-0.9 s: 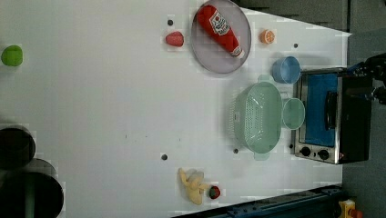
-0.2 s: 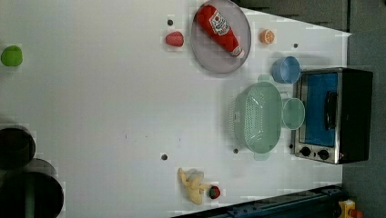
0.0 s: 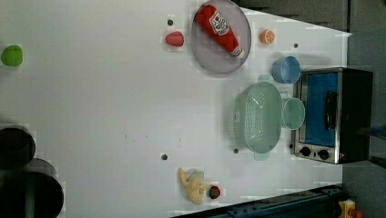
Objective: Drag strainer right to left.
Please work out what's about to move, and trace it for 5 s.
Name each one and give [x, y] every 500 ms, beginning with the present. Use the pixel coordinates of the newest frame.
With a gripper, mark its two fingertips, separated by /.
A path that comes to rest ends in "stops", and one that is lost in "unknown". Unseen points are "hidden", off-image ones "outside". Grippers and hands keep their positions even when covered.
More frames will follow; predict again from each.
green oval strainer: [258, 117] [258, 117] [258, 117] [253, 118] [248, 118] [234, 119] [216, 120] [197, 122] [180, 119] [172, 117] [162, 116]
black robot gripper: [358, 131]/[369, 158] [274, 127]/[287, 151] [253, 107]/[260, 131] [244, 107]/[249, 132] [235, 106]/[238, 133] [217, 107]/[220, 135] [195, 108]/[199, 136] [175, 109]/[179, 138] [154, 104]/[157, 135] [148, 95]/[150, 128] [137, 100]/[139, 133]

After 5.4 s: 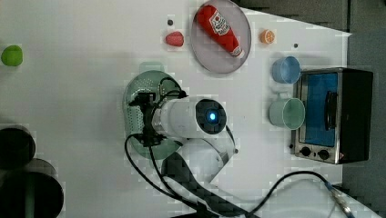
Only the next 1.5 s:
black robot gripper: [128, 104]/[132, 136] [209, 79]/[219, 112] outside outside

